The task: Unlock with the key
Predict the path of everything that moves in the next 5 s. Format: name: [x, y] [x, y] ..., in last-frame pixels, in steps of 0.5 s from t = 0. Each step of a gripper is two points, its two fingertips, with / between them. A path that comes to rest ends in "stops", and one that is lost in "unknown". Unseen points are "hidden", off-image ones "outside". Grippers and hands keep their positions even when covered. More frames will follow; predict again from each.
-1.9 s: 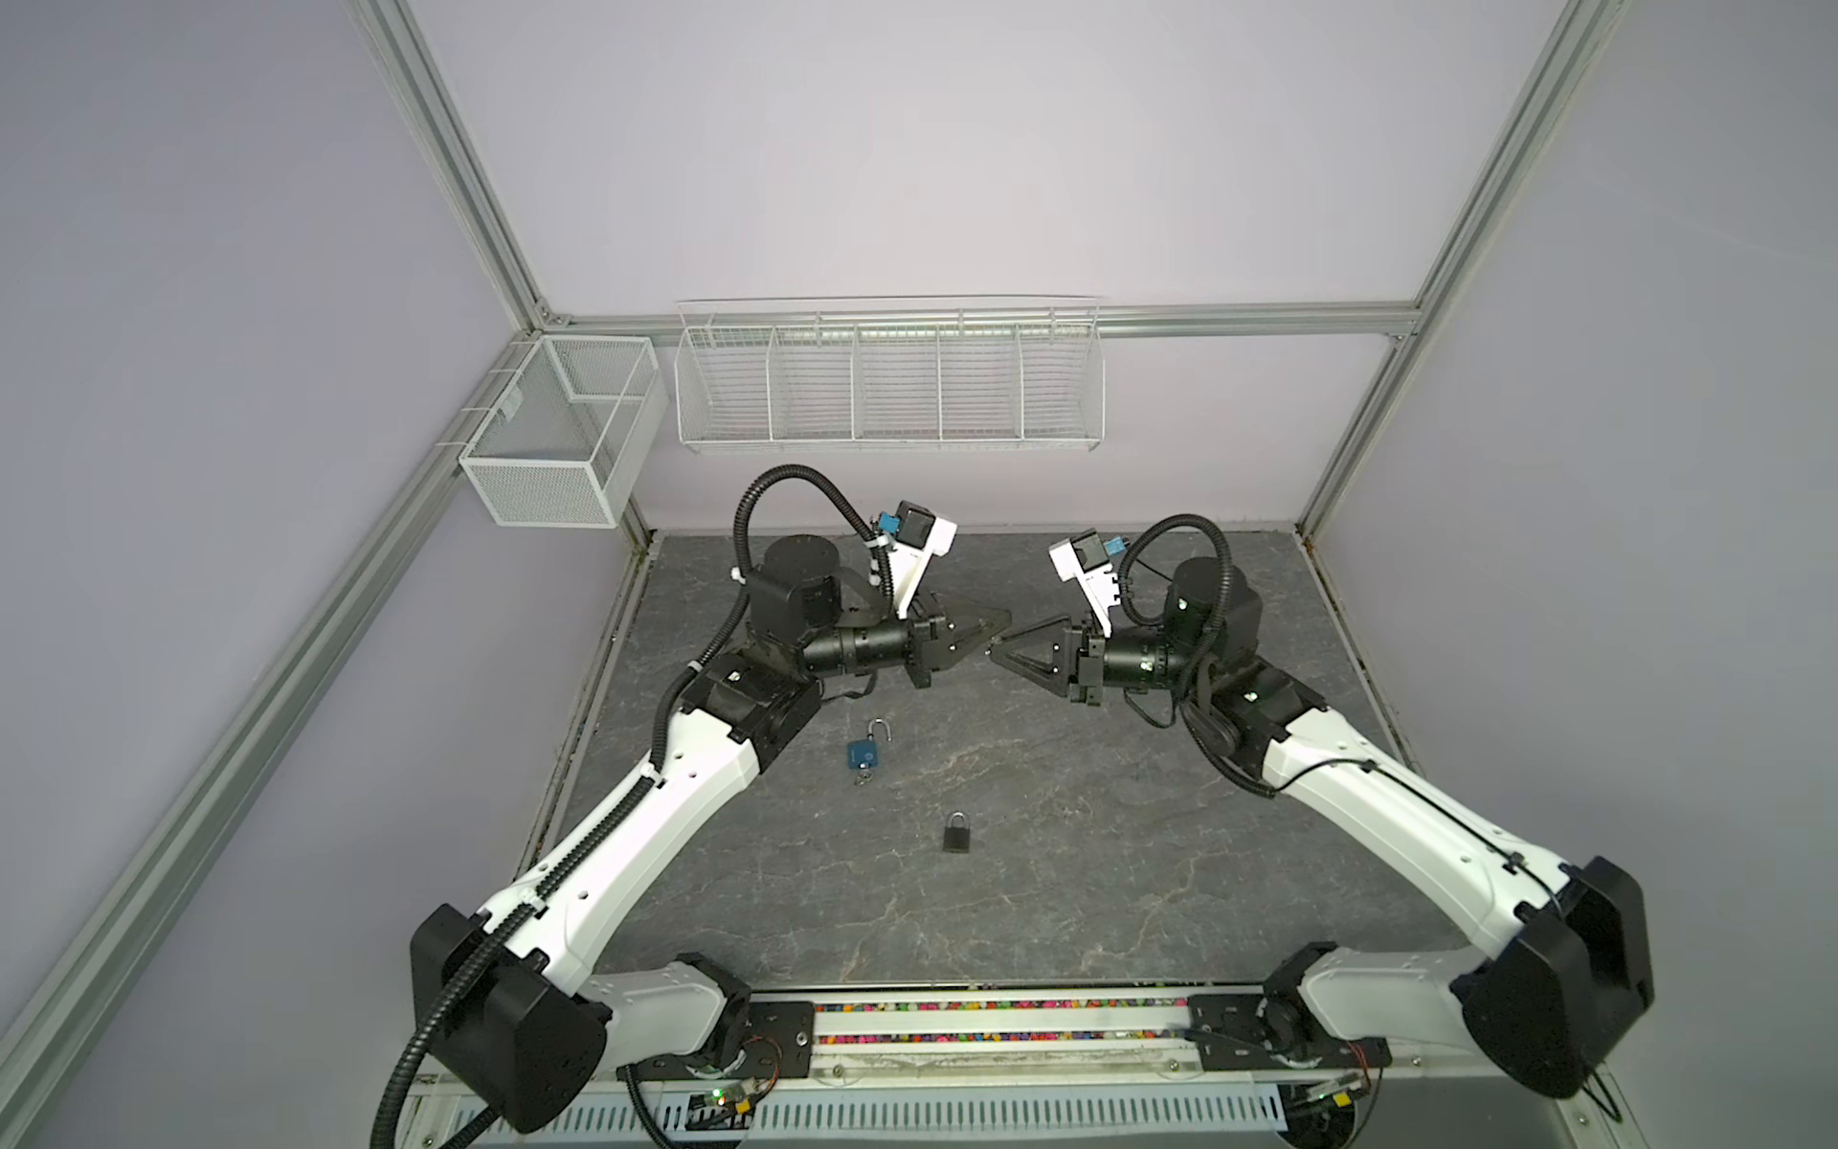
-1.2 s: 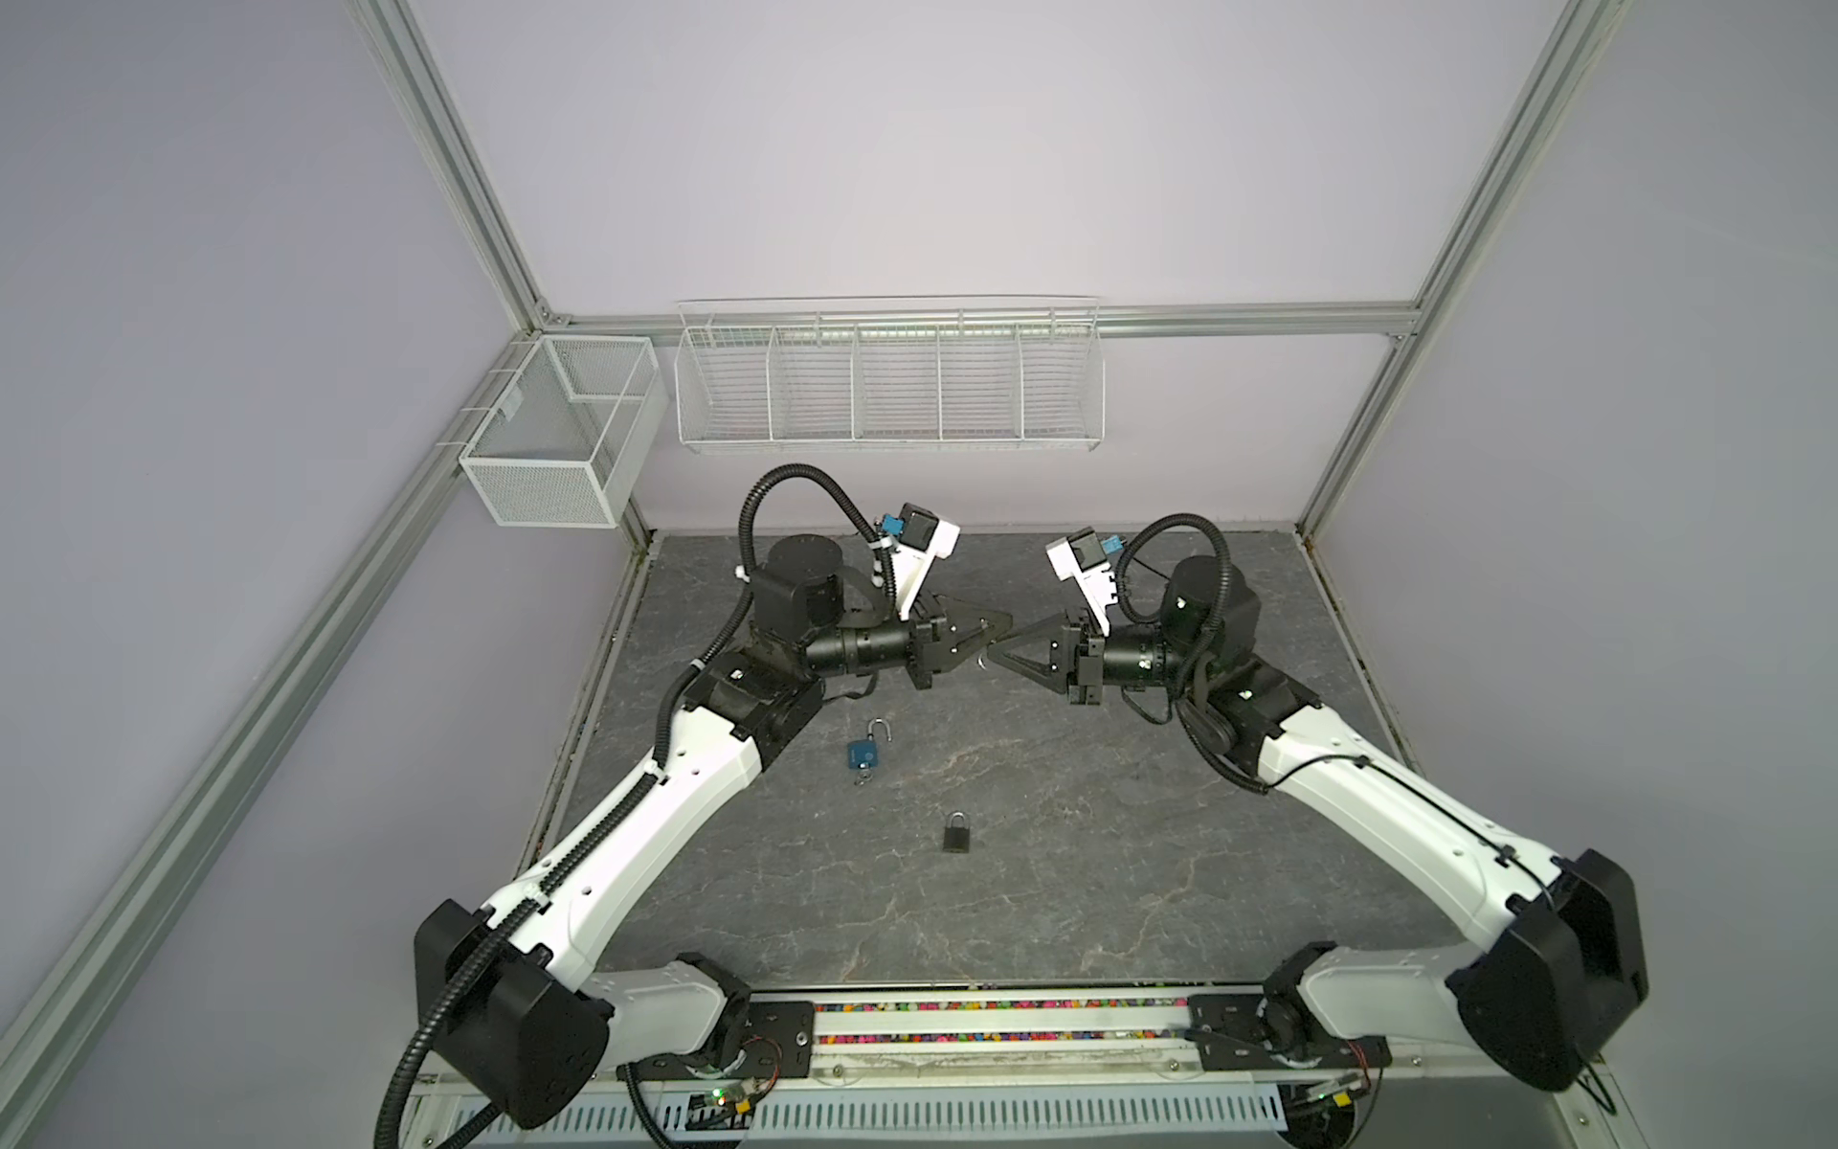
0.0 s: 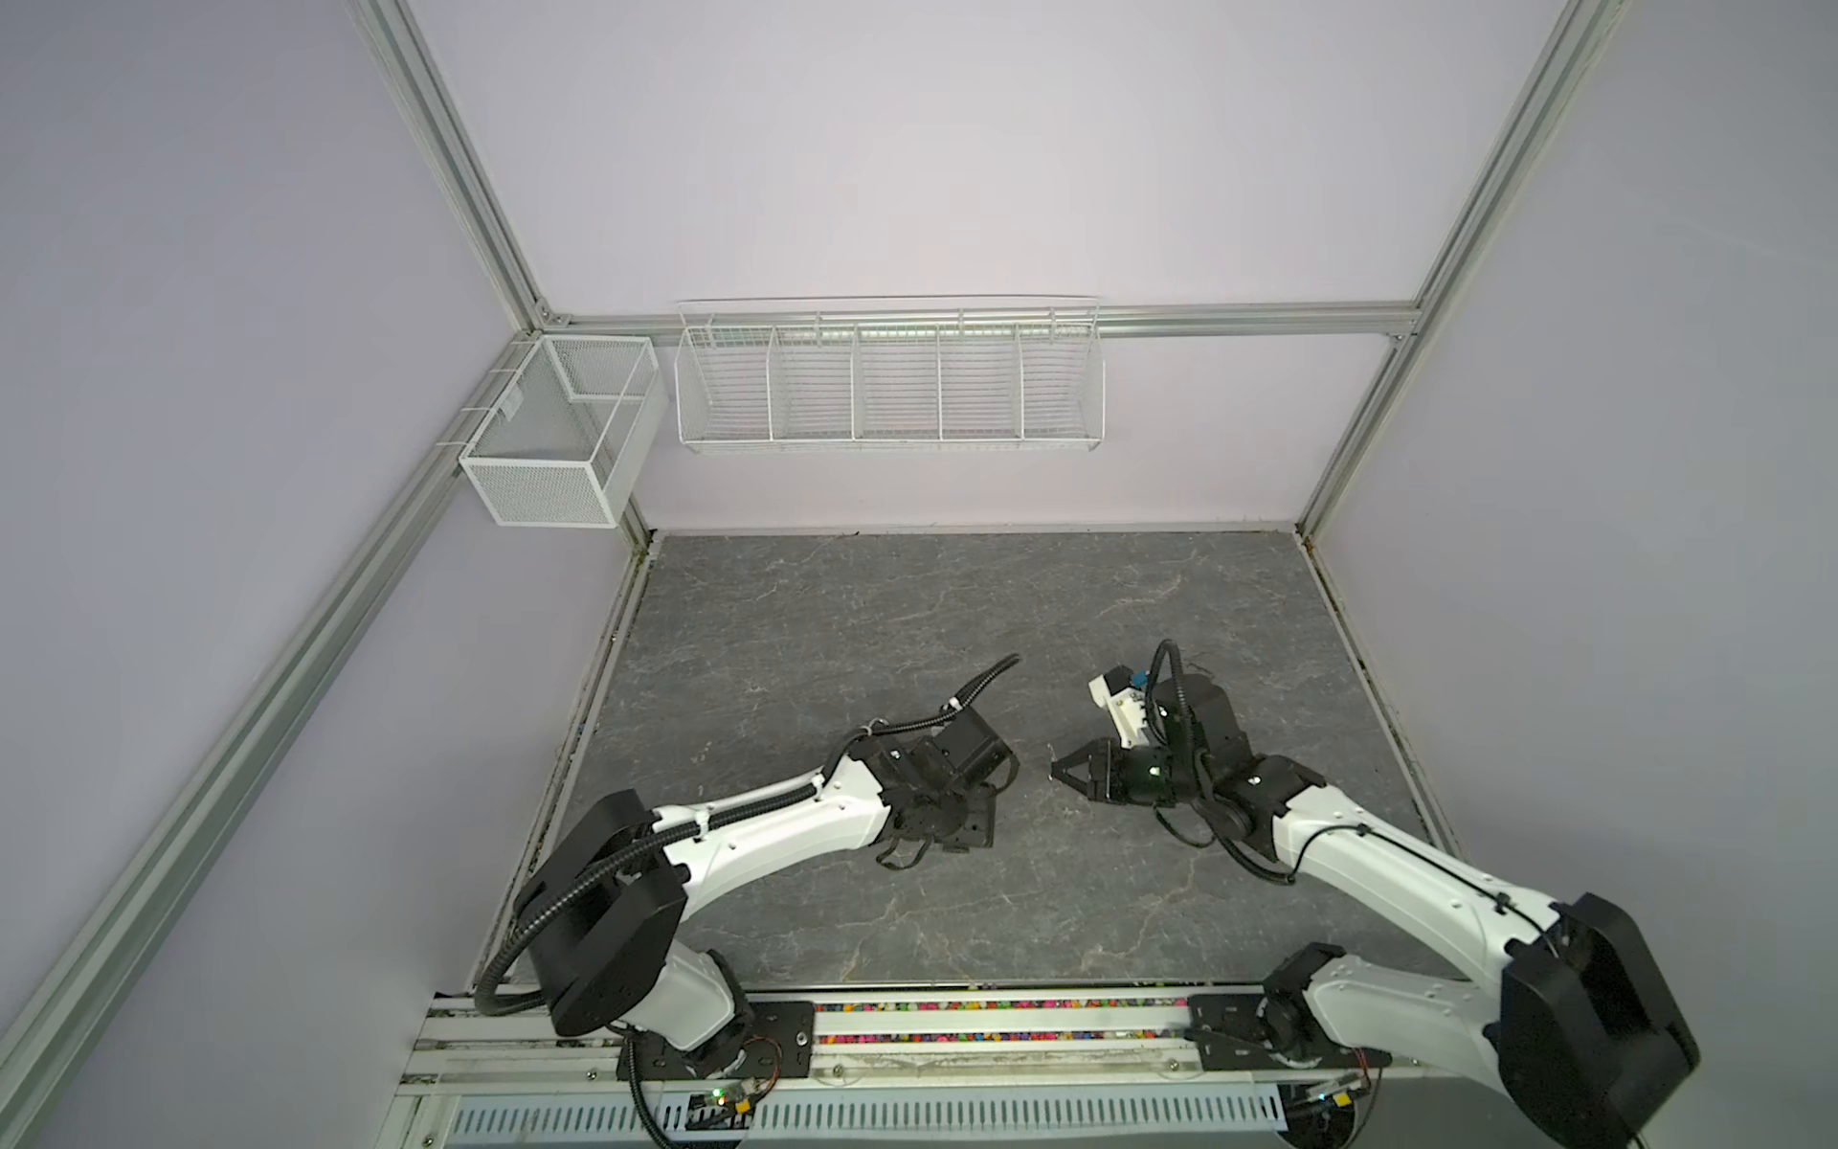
small silver key: [1048, 758] [1048, 766] [1048, 767] hidden hidden [1045, 759] [1015, 780] [995, 762] [991, 755] hidden hidden
robot's left gripper: [940, 817]/[987, 821] [941, 841]/[987, 843] [945, 840]/[983, 842] [945, 840]/[974, 842] [948, 838]/[970, 840] [959, 794]/[982, 793] [980, 737]/[1002, 733] [983, 722]/[1006, 717] stops
robot's right gripper: [1052, 770]/[1054, 771] [1052, 781]/[1054, 781] [1049, 781]/[1051, 782] [1045, 779]/[1047, 779] [1044, 776]/[1046, 776] [1049, 777]/[1051, 777] [1014, 793]/[1016, 794] [994, 772]/[996, 773] stops

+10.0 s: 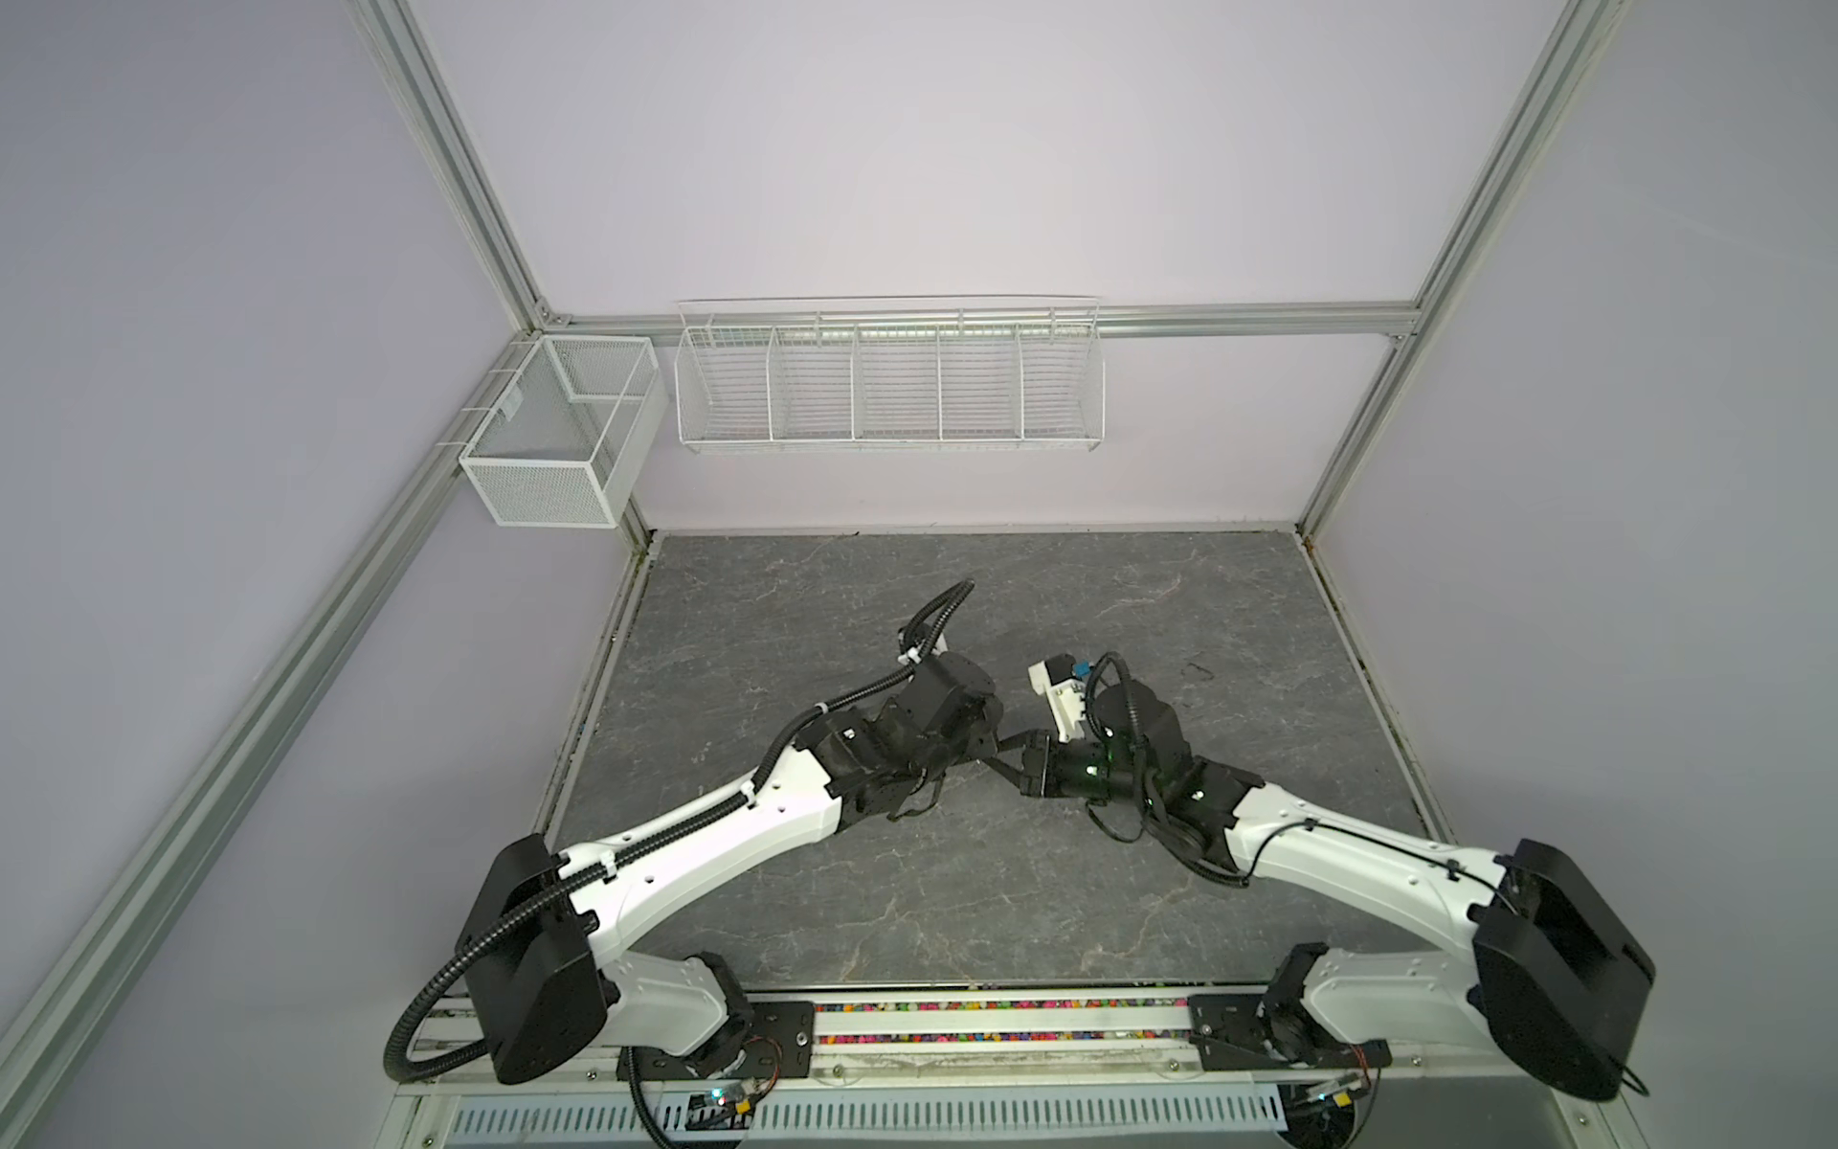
robot's right gripper: [981, 753]/[983, 754] [981, 746]/[982, 746] [983, 743]/[984, 743] [974, 741]/[982, 741] [975, 742]/[979, 742] [974, 733]/[975, 733] [975, 723]/[977, 723] stops

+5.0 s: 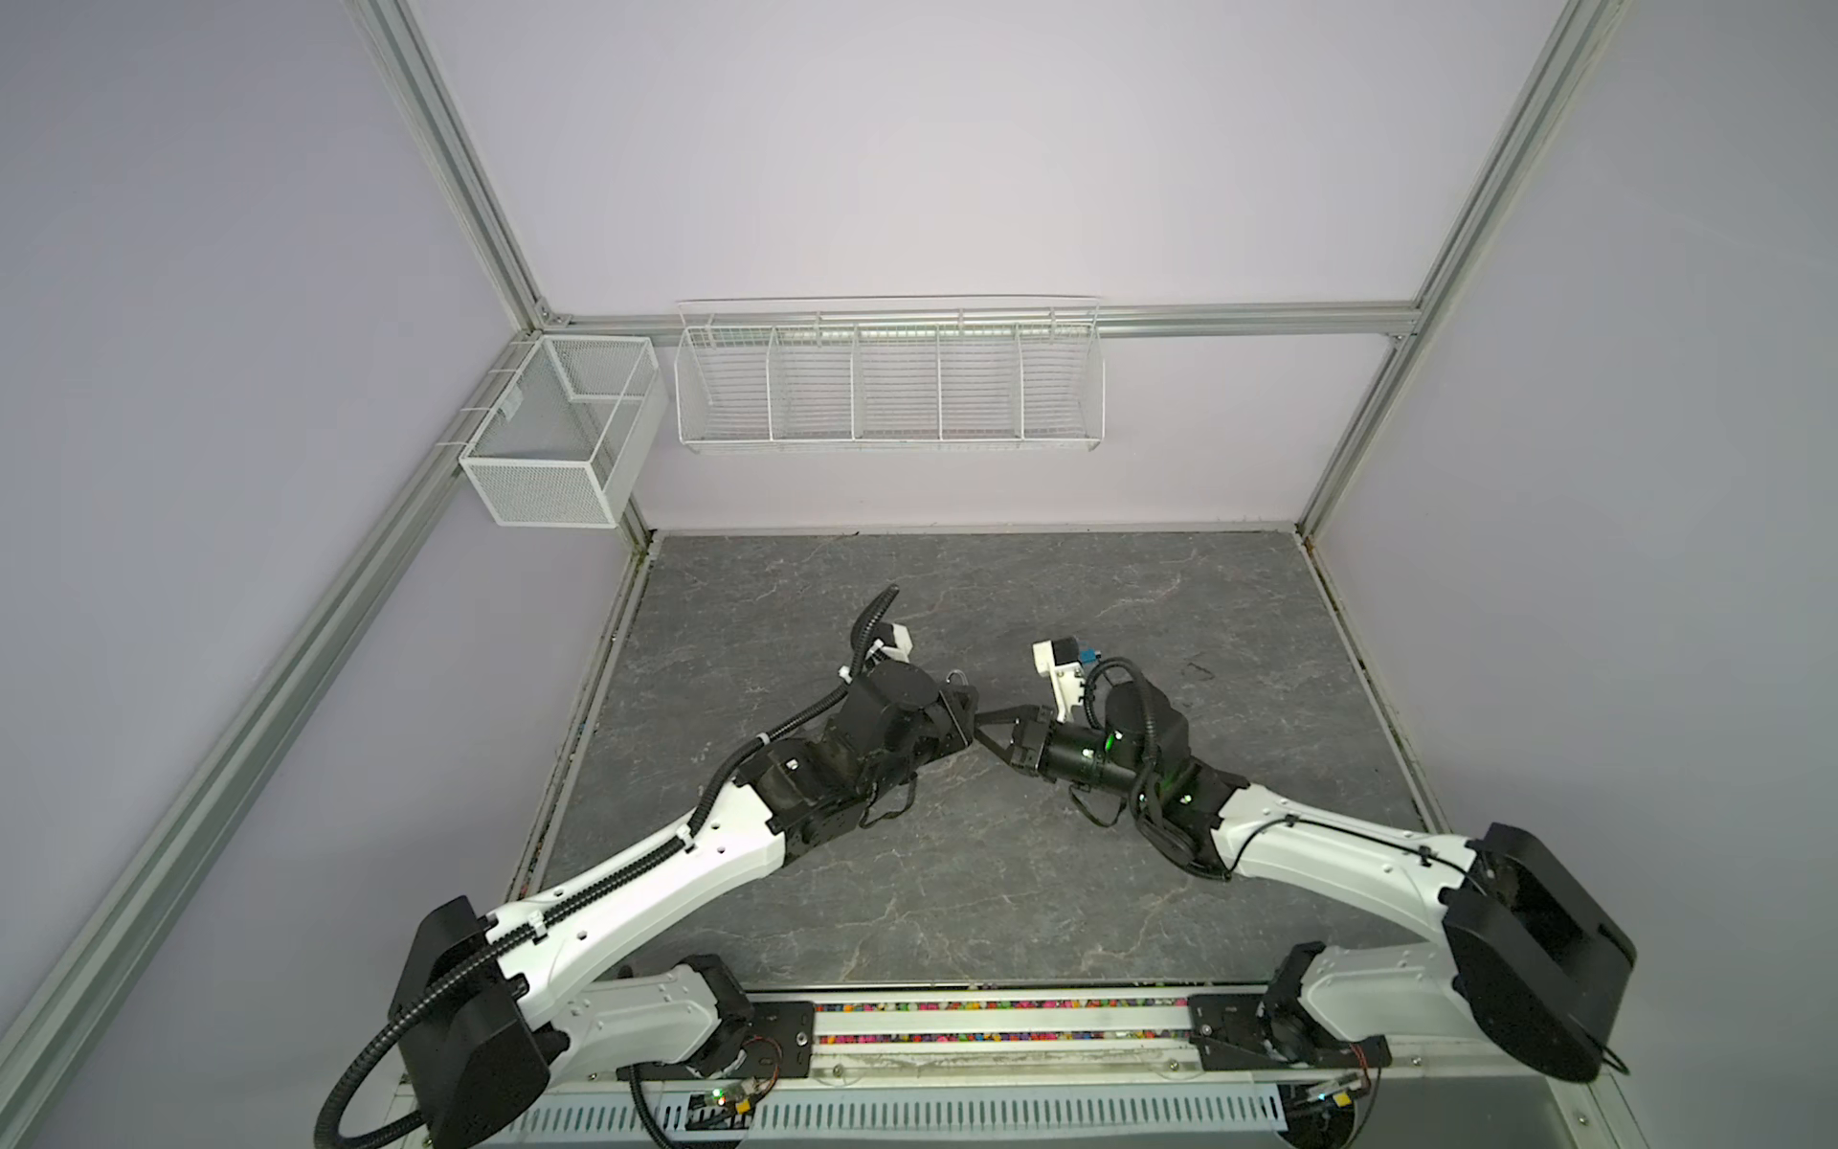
black padlock: [962, 695] [966, 680] [967, 678] [949, 695] [928, 720] stops
robot's left gripper: [955, 705]/[974, 697] [965, 687]/[981, 678] [968, 688]/[983, 680] [936, 701]/[956, 695] [910, 726]/[931, 732] [923, 709]/[943, 719] [923, 715]/[943, 726] [921, 721]/[941, 732] [921, 721]/[941, 733] [922, 721]/[942, 732] [941, 720]/[962, 728]
robot's right gripper: [964, 722]/[965, 722] [972, 704]/[972, 705] [976, 707]/[977, 707] [981, 720]/[998, 719] [950, 687]/[993, 672] [932, 685]/[982, 666] [940, 688]/[993, 665] [937, 688]/[991, 659] [944, 689]/[997, 659] [958, 709]/[1010, 680] [1024, 714]/[1082, 696]

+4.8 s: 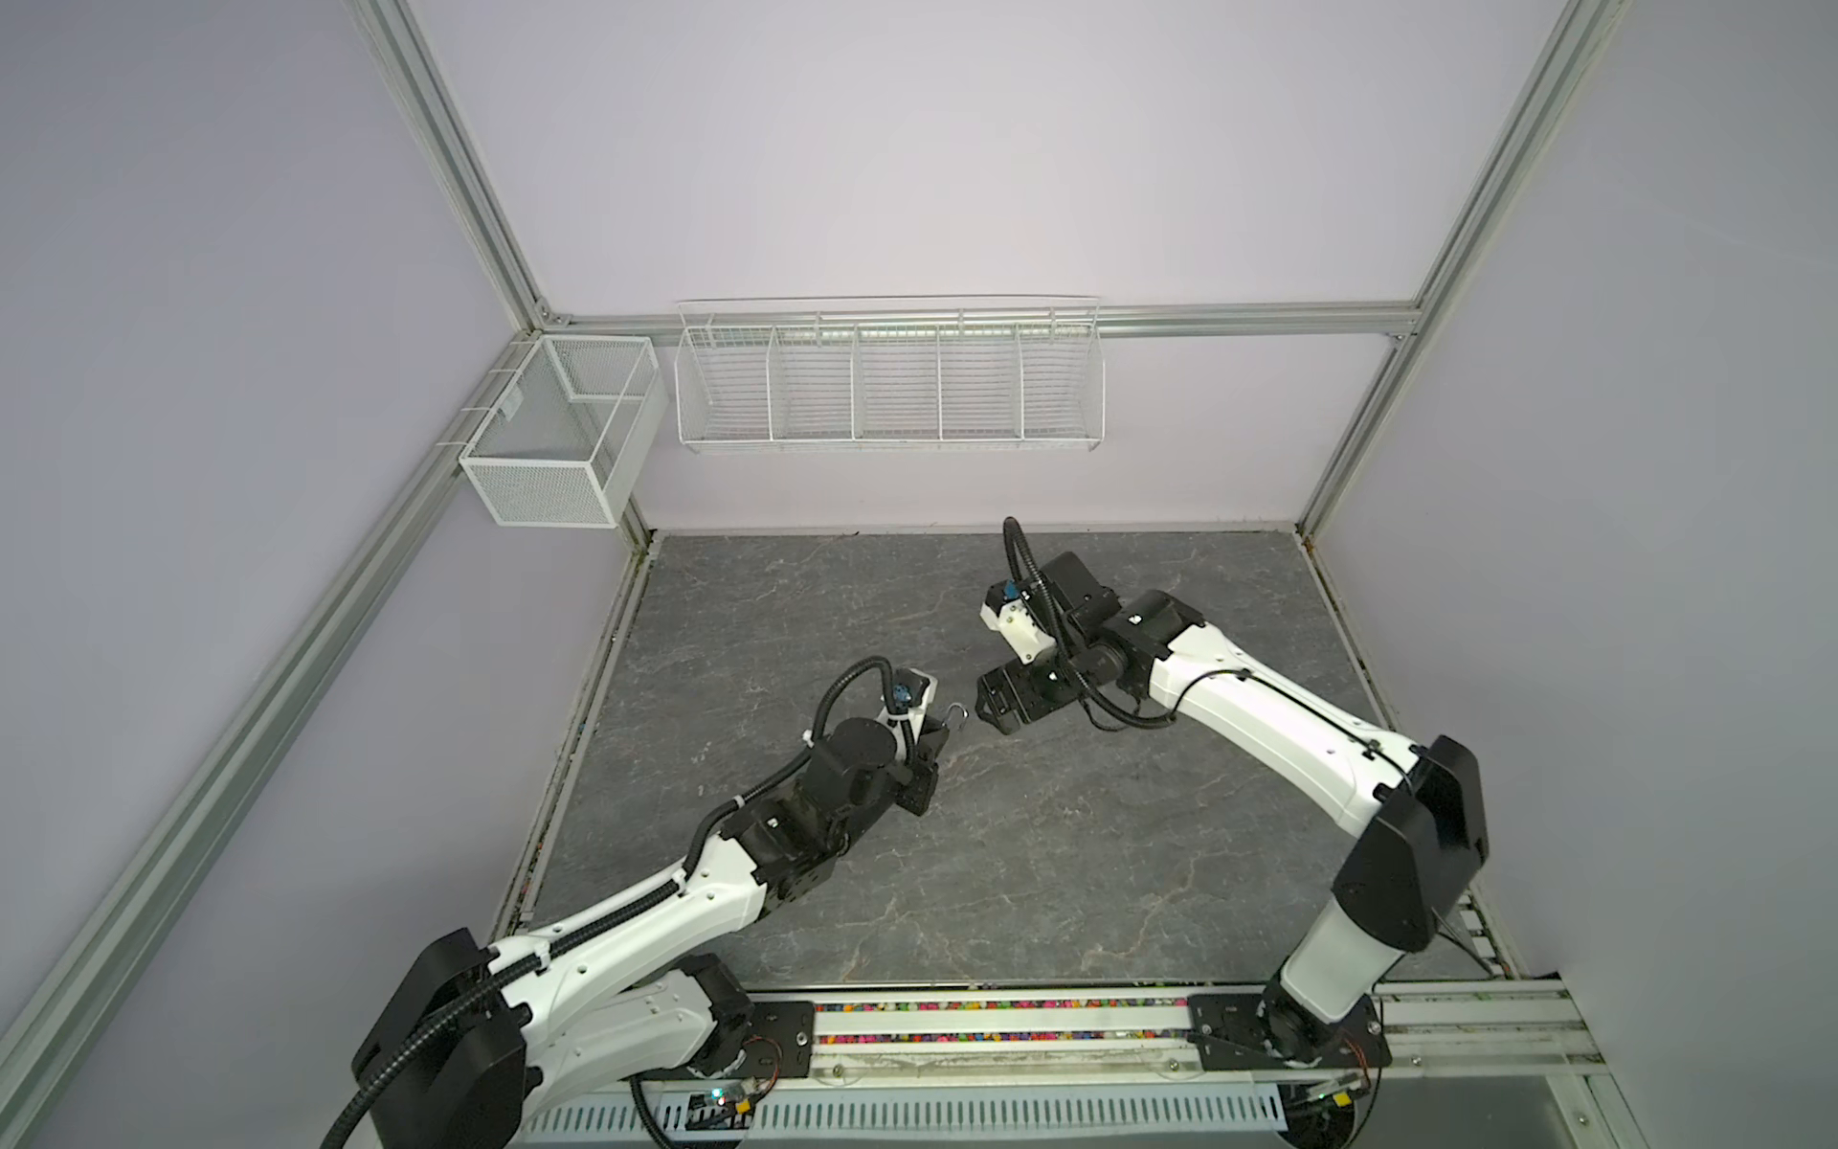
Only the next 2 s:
black padlock: [939, 727] hidden hidden hidden [976, 793]
robot's left gripper: [923, 722]/[942, 732] [970, 755]/[990, 759] [965, 792]/[986, 792] [960, 796]/[991, 795] [838, 666]/[915, 648]
robot's right gripper: [980, 712]/[1034, 685] [1068, 729]/[1131, 721] [1091, 734]/[1155, 737] [1107, 724]/[1170, 730] [1205, 677]/[1275, 694]

